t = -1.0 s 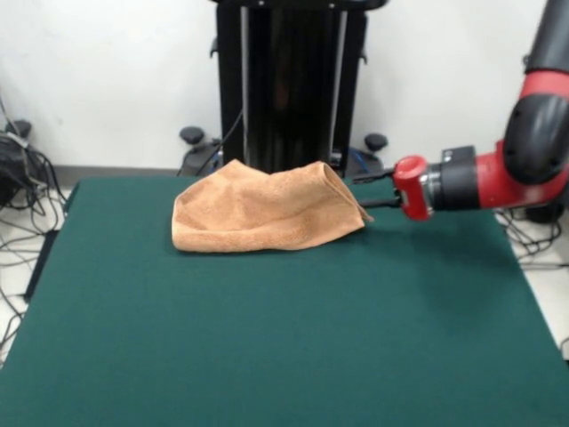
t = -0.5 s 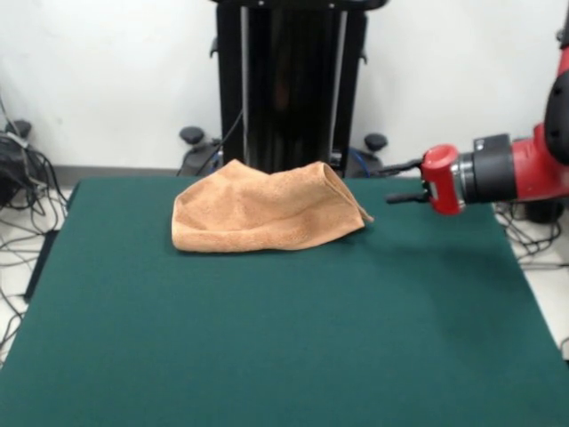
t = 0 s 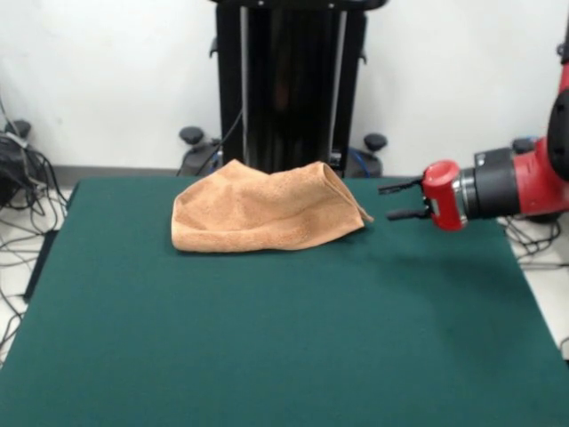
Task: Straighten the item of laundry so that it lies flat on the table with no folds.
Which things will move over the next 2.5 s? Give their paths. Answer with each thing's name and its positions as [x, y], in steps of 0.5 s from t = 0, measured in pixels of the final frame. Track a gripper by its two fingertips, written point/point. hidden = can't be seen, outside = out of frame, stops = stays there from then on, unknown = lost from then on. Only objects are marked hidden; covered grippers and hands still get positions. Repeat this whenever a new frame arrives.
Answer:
gripper: [388, 213]/[381, 195] [379, 222]/[373, 205] [372, 222]/[366, 205] [364, 220]/[359, 203] [361, 219]/[356, 203] [348, 220]/[343, 203]

